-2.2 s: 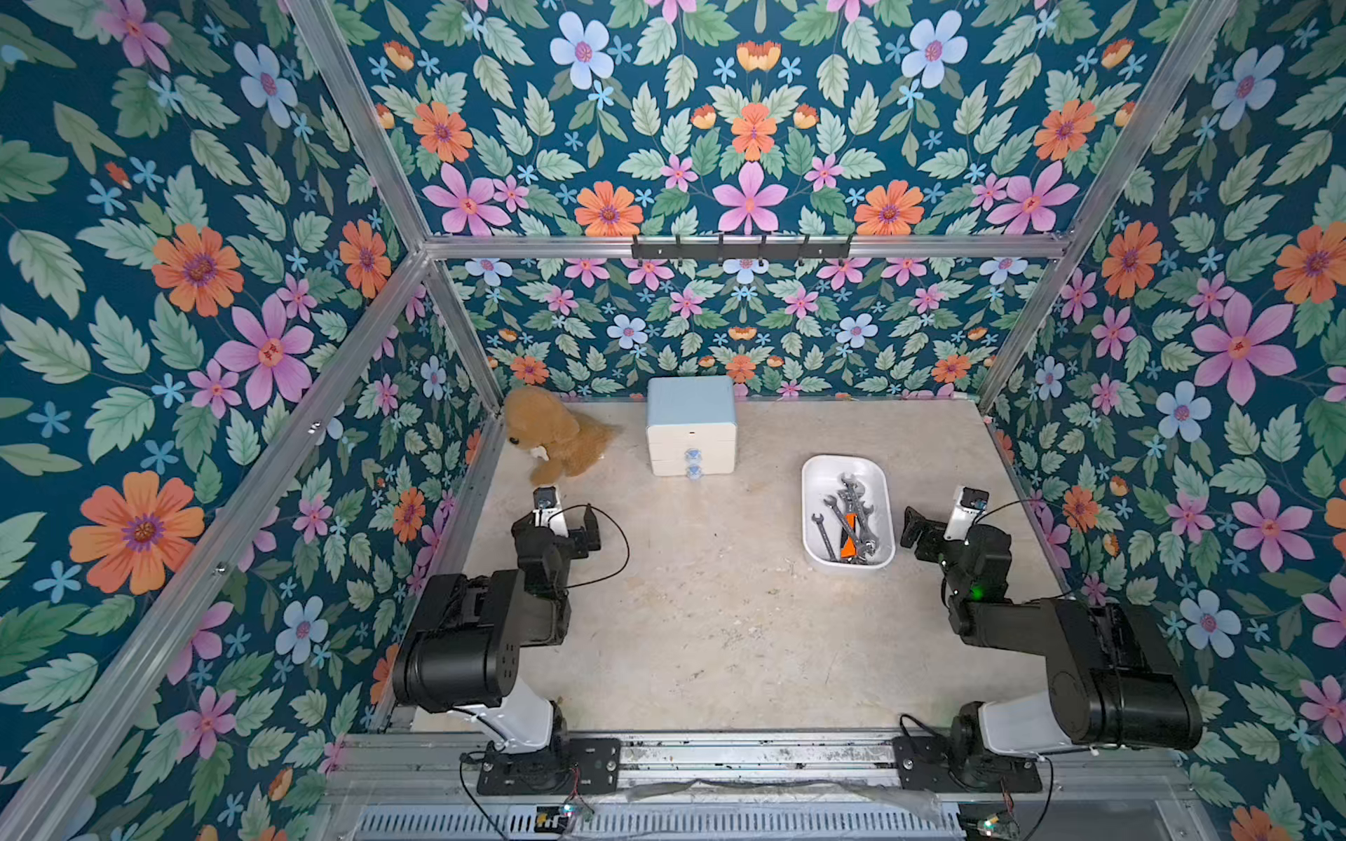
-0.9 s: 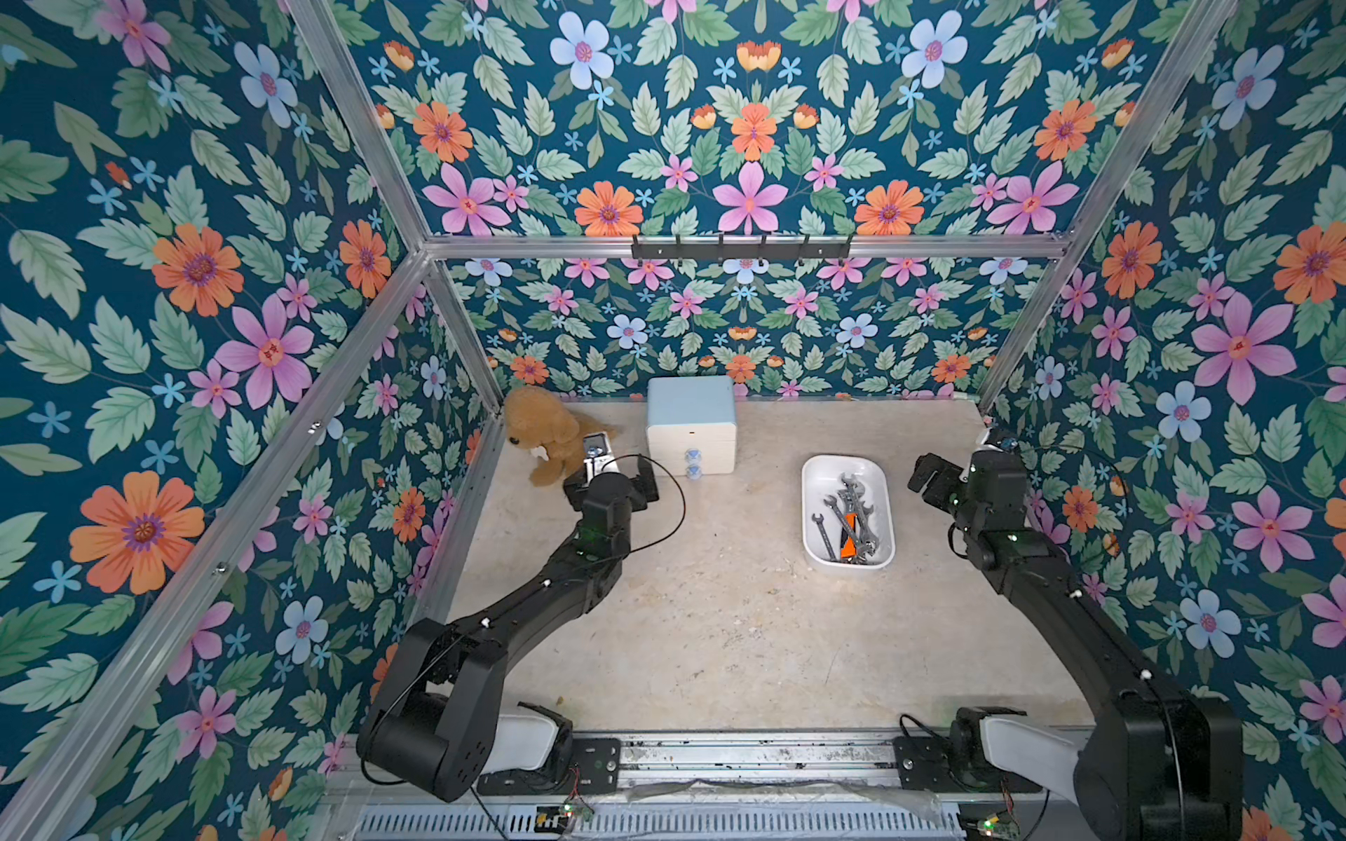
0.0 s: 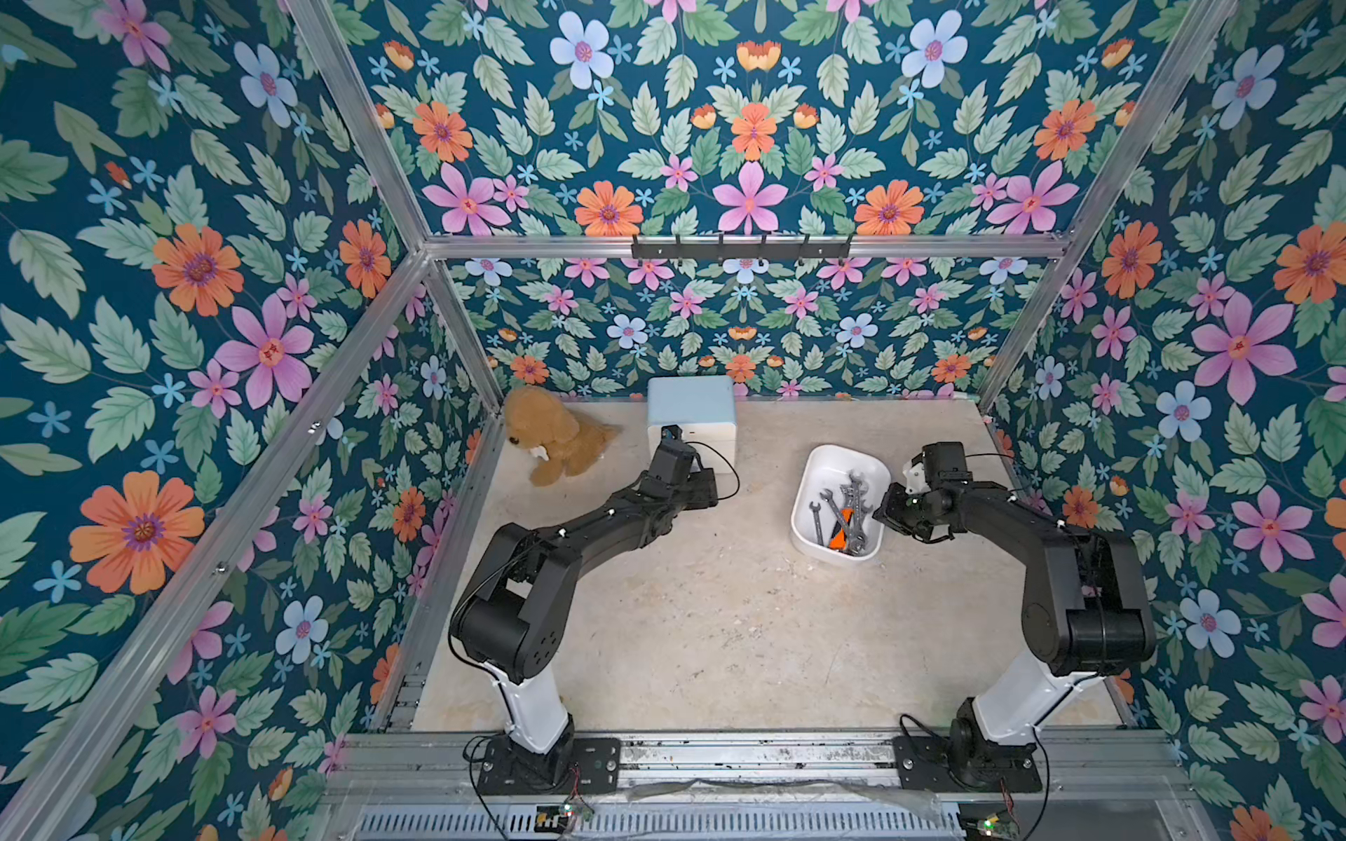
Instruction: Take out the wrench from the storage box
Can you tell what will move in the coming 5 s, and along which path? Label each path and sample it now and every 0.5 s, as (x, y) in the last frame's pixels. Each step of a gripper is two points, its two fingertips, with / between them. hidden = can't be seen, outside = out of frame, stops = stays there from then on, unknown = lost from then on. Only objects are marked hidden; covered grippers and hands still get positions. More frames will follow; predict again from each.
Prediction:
white storage box: (841, 502) (805, 517) (754, 539) (707, 557) (695, 561) stops
medium silver wrench: (839, 515) (805, 530) (753, 552) (708, 571) (697, 576) stops
small silver wrench: (818, 524) (784, 538) (734, 561) (689, 581) (677, 587) (677, 587) (674, 590) stops
large silver wrench: (856, 509) (822, 524) (772, 541) (727, 557) (716, 561) (717, 561) (714, 565) stops
orange-handled adjustable wrench: (843, 519) (810, 532) (760, 553) (715, 570) (703, 574) stops
silver open-end wrench: (854, 526) (820, 540) (772, 562) (729, 580) (717, 584) stops
robot's left gripper: (674, 483)/(711, 479) (673, 491)/(709, 487) (644, 525)/(681, 514) (609, 546)/(648, 530) (611, 542)/(650, 526) (625, 540)/(663, 526) (631, 548)/(666, 532) (625, 547)/(660, 529) (605, 543)/(637, 523) (588, 540)/(623, 521) (583, 542)/(619, 523)
robot's right gripper: (874, 516)/(877, 517) (841, 524)/(844, 525) (775, 538)/(778, 538) (734, 554)/(737, 554) (731, 558)/(739, 559) (738, 530)/(760, 533) (720, 537)/(743, 539) (710, 546)/(733, 548) (700, 556)/(717, 547) (682, 571)/(697, 561) (678, 572)/(692, 561)

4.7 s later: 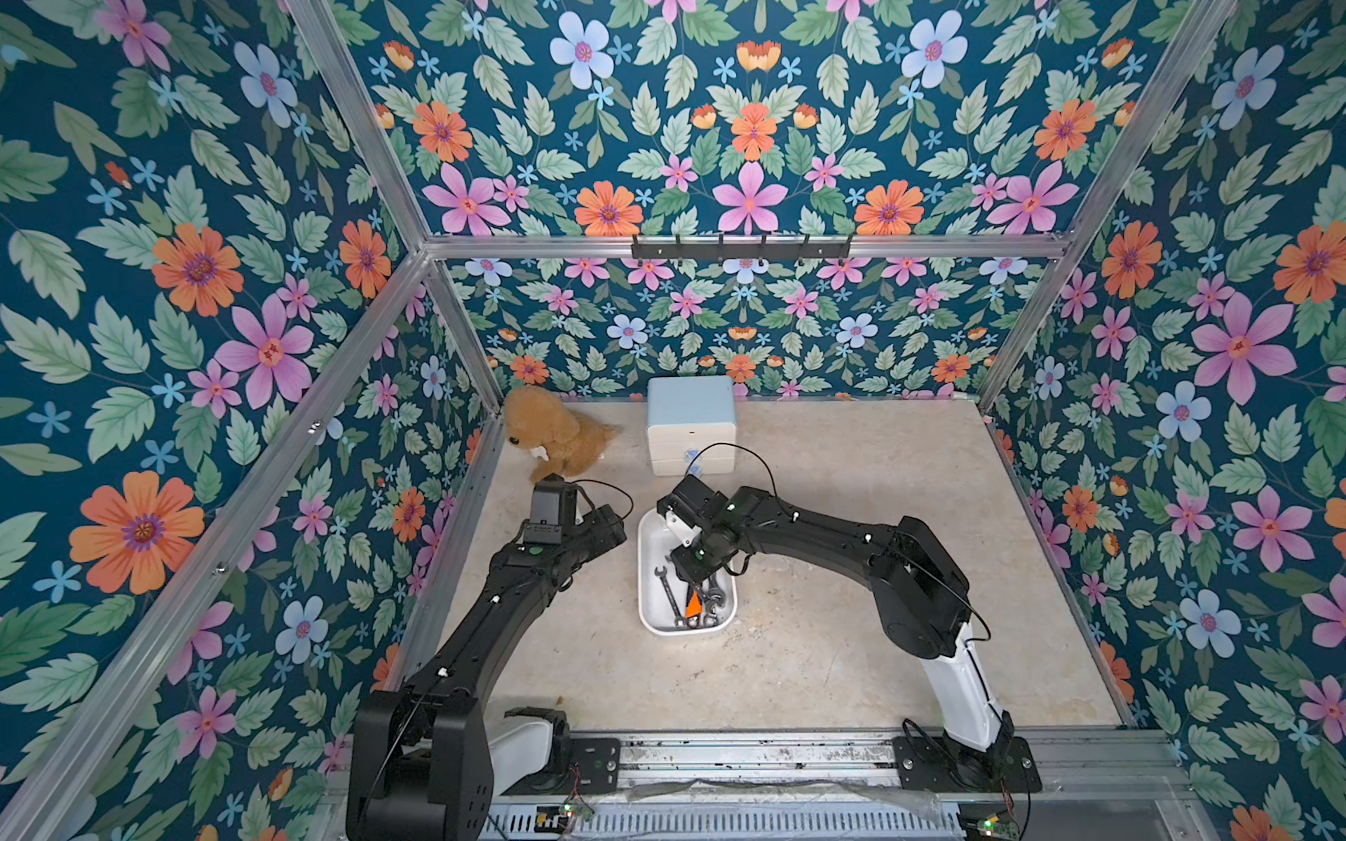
medium silver wrench: (692, 582) (692, 582) (692, 582) (694, 581) (696, 580) (698, 578) (700, 578) (700, 578) (700, 575) (715, 559) (753, 572)
robot's right gripper: (680, 576)/(694, 565) (674, 571)/(688, 560) (676, 571)/(687, 562) (675, 573)/(685, 564) (678, 567)/(684, 562) (668, 542)/(671, 540) (674, 568)/(690, 557) (677, 569)/(687, 563) (680, 561)/(682, 560) (704, 517)/(706, 516) (772, 552)/(774, 552)

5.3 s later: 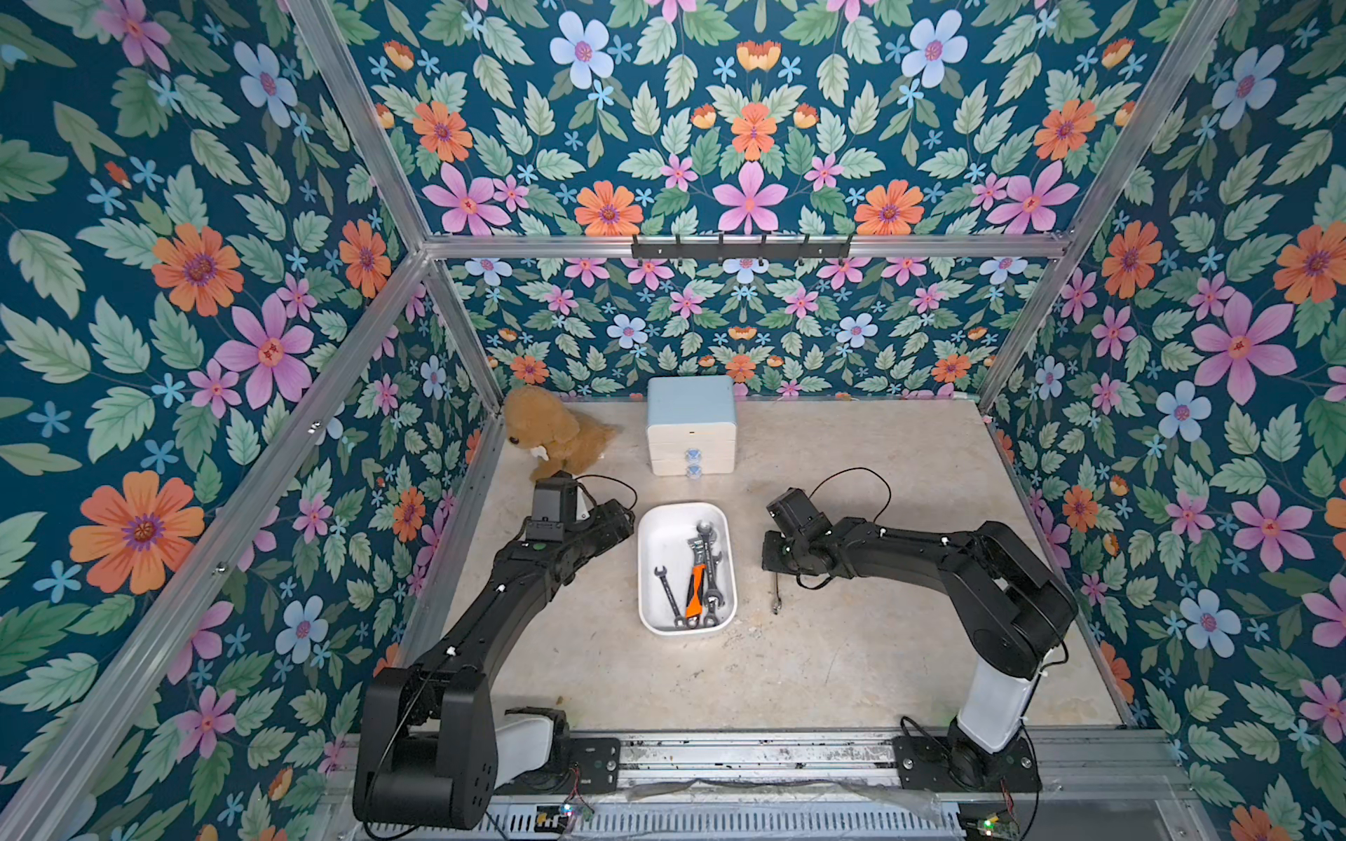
small silver wrench: (669, 595) (669, 595) (669, 595) (669, 595) (669, 595) (669, 595) (670, 595) (673, 581) (674, 572) stops
robot's right gripper: (769, 558)/(772, 558) (777, 561)/(781, 562) (784, 563)/(792, 564) (739, 537)/(752, 536) (690, 549)/(703, 547) (660, 580)/(673, 575) (662, 590)/(675, 584) (669, 571)/(674, 569) (663, 556)/(675, 552) (669, 573)/(682, 568) (670, 570)/(677, 567)

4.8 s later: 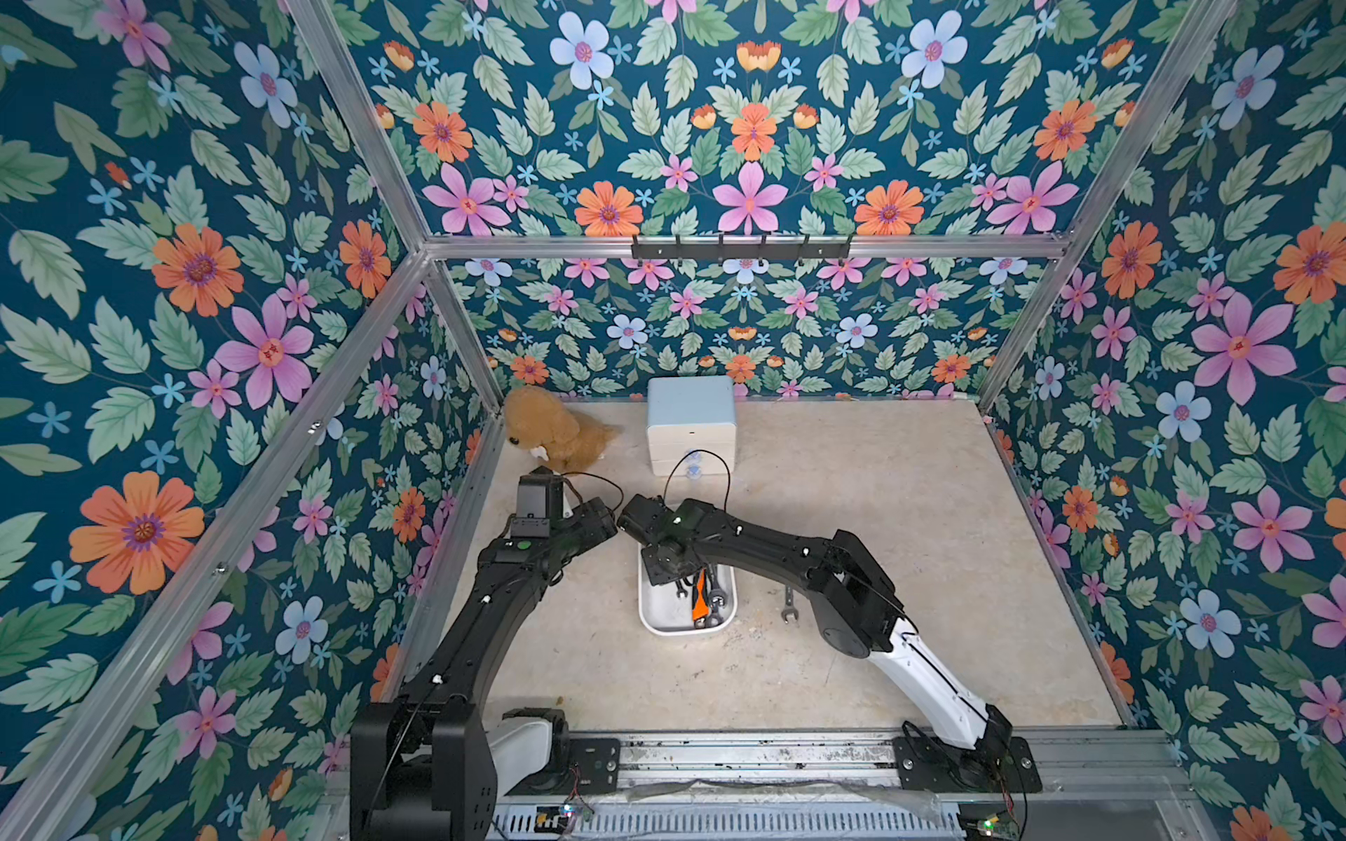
small silver wrench: (675, 570) (675, 568) (673, 559) (686, 550) (733, 549) (777, 561) (795, 559) (795, 559) (787, 563) (778, 568) (775, 569)
robot's right gripper: (667, 571)/(676, 568) (671, 568)/(676, 566) (667, 557)/(672, 556) (665, 541)/(670, 540) (719, 534)/(723, 533) (759, 558)/(769, 557) (759, 570)/(776, 563) stops

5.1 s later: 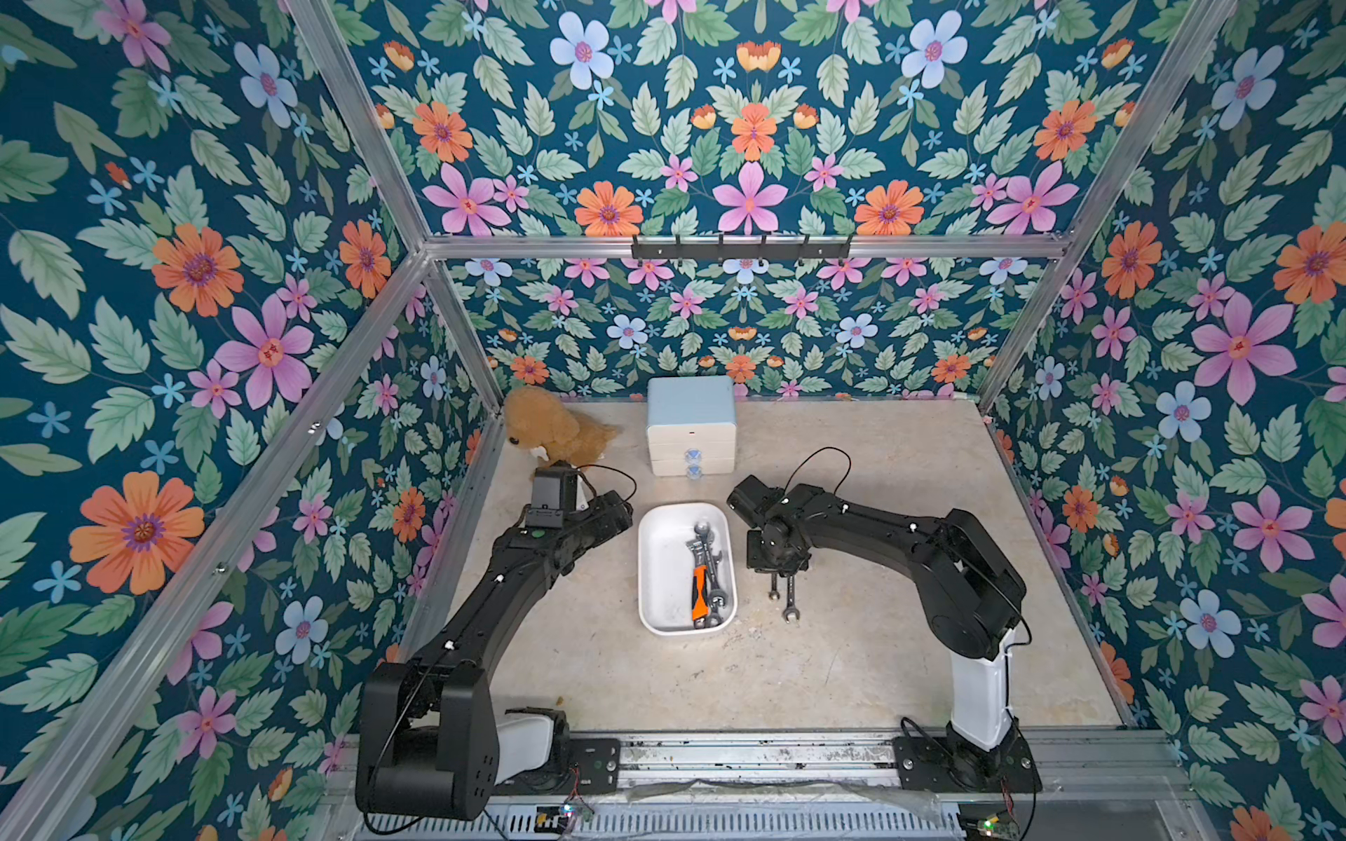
robot's left gripper: (596, 528)/(630, 508) (601, 545)/(633, 525) stops
robot's right gripper: (764, 565)/(777, 566) (707, 535)/(719, 534) (696, 545)/(710, 543) (697, 556)/(713, 555) (698, 555)/(708, 554) (696, 551)/(704, 550) (693, 556)/(703, 555) (693, 553)/(700, 552) (691, 552)/(699, 551) (686, 552)/(692, 552) (684, 549)/(687, 549)

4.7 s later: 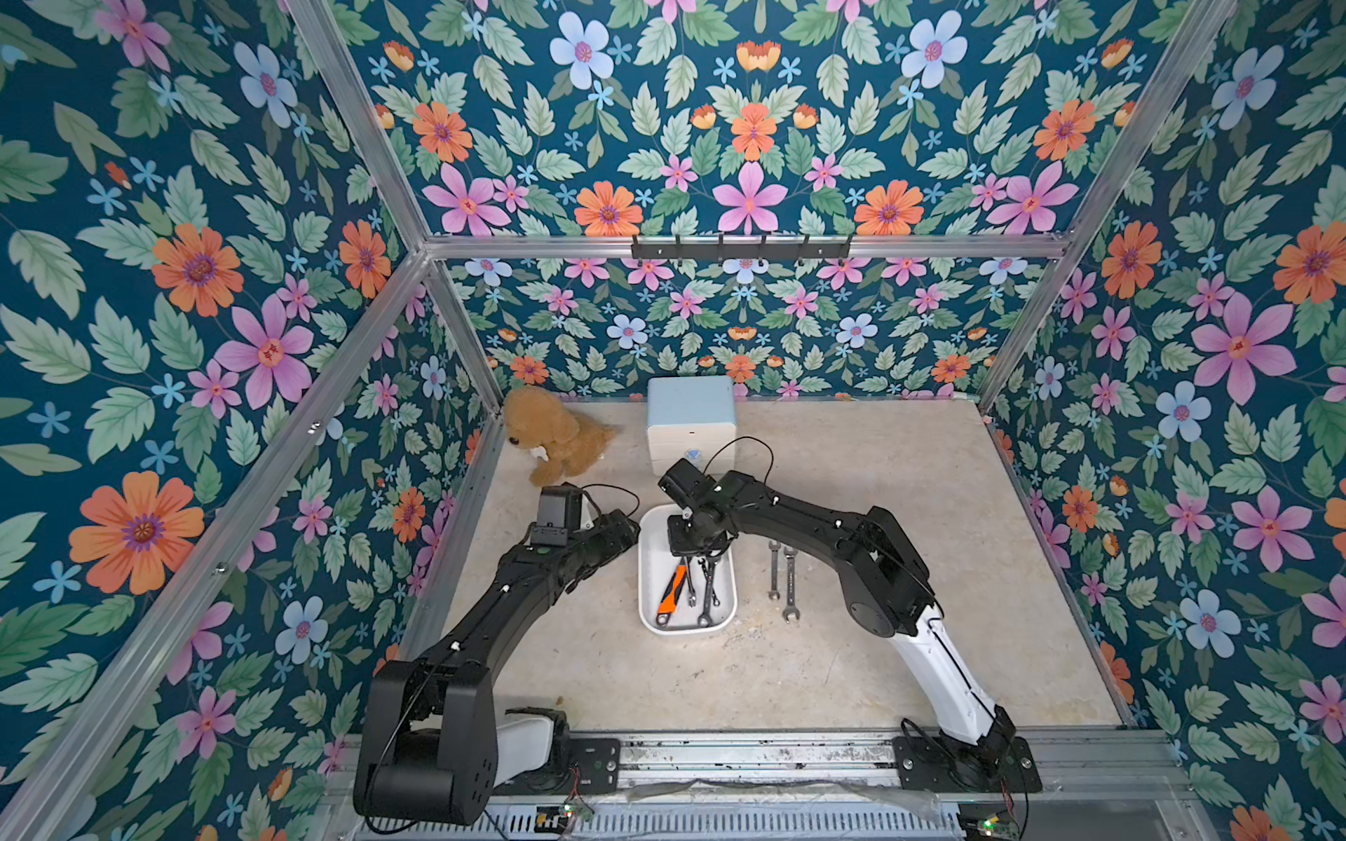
large silver wrench: (692, 570) (696, 566) (740, 542) (793, 574) (815, 585) stops
robot's right gripper: (683, 550)/(686, 550) (687, 544)/(690, 544) (733, 512)/(736, 513) (810, 568)/(813, 568) (809, 563)/(813, 564) (818, 565)/(830, 568) (717, 530)/(735, 534) (672, 555)/(693, 558) (674, 575)/(695, 575) stops

